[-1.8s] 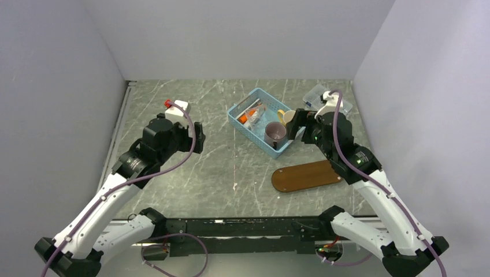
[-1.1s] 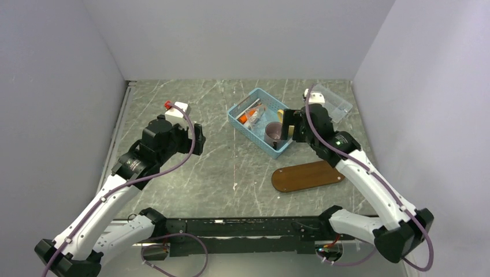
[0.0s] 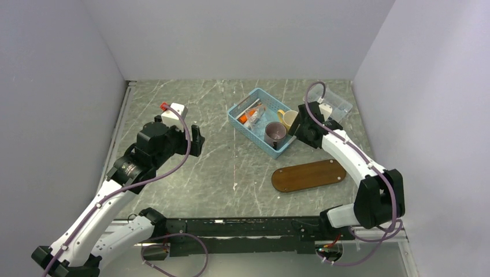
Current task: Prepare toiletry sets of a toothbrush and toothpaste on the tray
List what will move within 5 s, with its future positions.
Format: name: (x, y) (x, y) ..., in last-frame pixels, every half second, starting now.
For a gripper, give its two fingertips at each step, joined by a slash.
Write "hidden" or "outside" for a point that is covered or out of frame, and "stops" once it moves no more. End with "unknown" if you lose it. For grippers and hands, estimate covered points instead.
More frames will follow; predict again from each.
blue plastic basket: (266, 122) (266, 122) (266, 122) (266, 122) (261, 122) (254, 122) (248, 124) stops
mauve mug: (275, 134) (275, 134) (275, 134) (275, 134) (275, 132) (271, 130) (265, 128) stops
yellow mug: (289, 120) (289, 120) (289, 120) (289, 120) (286, 117) (278, 113) (266, 109) stops
clear toothbrush holder: (256, 114) (256, 114) (256, 114) (256, 114) (254, 118) (247, 121) (241, 125) stops
orange toothpaste tube: (247, 116) (247, 116) (247, 116) (247, 116) (244, 116) (236, 120) (227, 126) stops
white toothpaste tube: (253, 119) (253, 119) (253, 119) (253, 119) (250, 119) (242, 122) (233, 127) stops
robot's right gripper: (293, 133)/(308, 141) (293, 136)/(305, 143) (292, 137)/(301, 142) (293, 137)/(296, 139) (292, 133)/(295, 134) (287, 128)/(289, 129) (278, 120)/(280, 120) (276, 118)/(279, 118) (276, 120)/(278, 120) (275, 121)/(283, 122) (300, 127)/(311, 129)

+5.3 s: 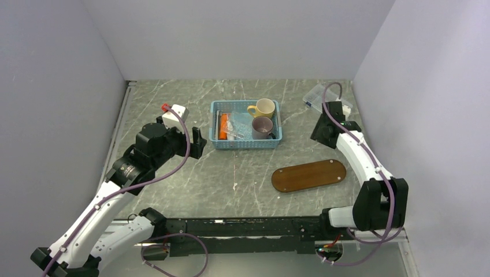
oval wooden tray: (309, 176) (309, 176) (309, 176) (304, 177) (298, 178) (289, 179) (280, 180) (271, 182) (263, 184) (255, 187) (253, 188)
robot's right gripper: (316, 139)/(327, 144) (331, 151)/(344, 161) (333, 153)/(345, 165) (331, 157)/(342, 168) (326, 162)/(337, 173) (315, 162)/(327, 173) (307, 162)/(319, 173) (297, 166)/(309, 175) (288, 169)/(300, 178) (282, 170)/(294, 180) (280, 173)/(292, 183)

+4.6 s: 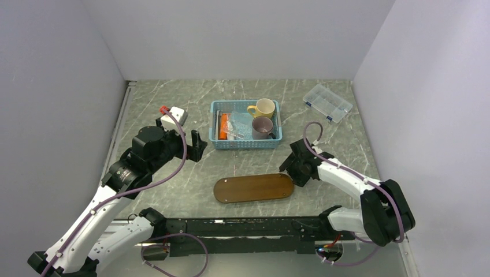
robot's left gripper: (184, 134)/(206, 142) (184, 134)/(207, 143) (188, 141)/(210, 148) (200, 176)/(218, 181) (201, 203)/(222, 207) (201, 204)/(223, 208) (203, 203)/(224, 207) (202, 200)/(223, 204) (200, 197)/(221, 199) (199, 186)/(220, 189) (190, 154)/(213, 158)
robot's right gripper: (281, 171)/(293, 181) (282, 173)/(294, 184) (286, 161)/(299, 171) (287, 167)/(303, 172) (288, 171)/(304, 175) (288, 175)/(304, 179) (285, 175)/(300, 181) (288, 173)/(303, 179) (292, 174)/(307, 179) (288, 152)/(304, 157) (278, 134)/(293, 137)

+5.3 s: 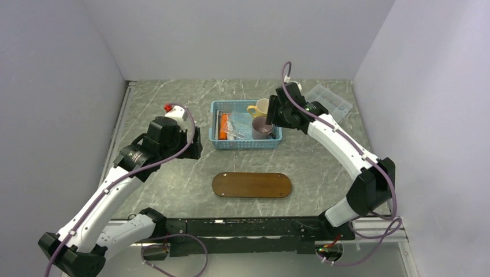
mauve mug: (263, 128) (263, 128) (263, 128) (263, 128) (263, 129) (263, 131) (264, 131) (266, 128) (269, 128) (273, 142) (278, 162)
robot's right gripper: (267, 121)/(281, 123) (252, 117)/(265, 118) (253, 123)/(260, 124) (253, 128)/(259, 128) (252, 132)/(256, 131) (253, 130)/(254, 130) (253, 129)/(254, 129) (256, 127)/(257, 126) (259, 121)/(260, 121) (263, 140)/(264, 139) (268, 163)/(269, 162)

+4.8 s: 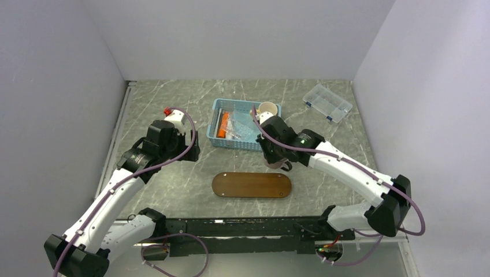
mauve mug: (276, 156) (280, 172) (281, 177) (281, 181) stops
robot's right gripper: (266, 156)/(267, 155) (270, 173)/(271, 173) (272, 178)/(273, 177) (270, 181)/(271, 180) (270, 182)/(271, 182) (270, 183)/(271, 182) (268, 183)/(275, 179) (261, 169)/(273, 164) (247, 141)/(260, 137) (231, 125)/(242, 125) (233, 122)/(243, 126)

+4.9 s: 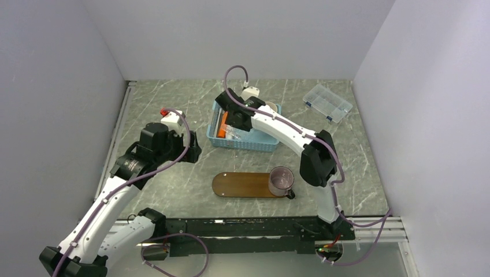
clear toothbrush holder: (239, 126) (239, 126) (239, 126) (239, 126) (239, 124) (238, 116) (243, 120) (246, 131) (248, 151) (248, 168) (251, 174)
robot's right gripper: (233, 123)/(244, 126) (231, 125)/(240, 129) (233, 124)/(240, 127) (234, 126)/(238, 128) (235, 124)/(237, 125) (235, 113)/(238, 114) (241, 119)/(244, 120) (243, 132)/(246, 133) (246, 154)/(249, 155) (245, 169)/(247, 169) (249, 174)/(251, 175)

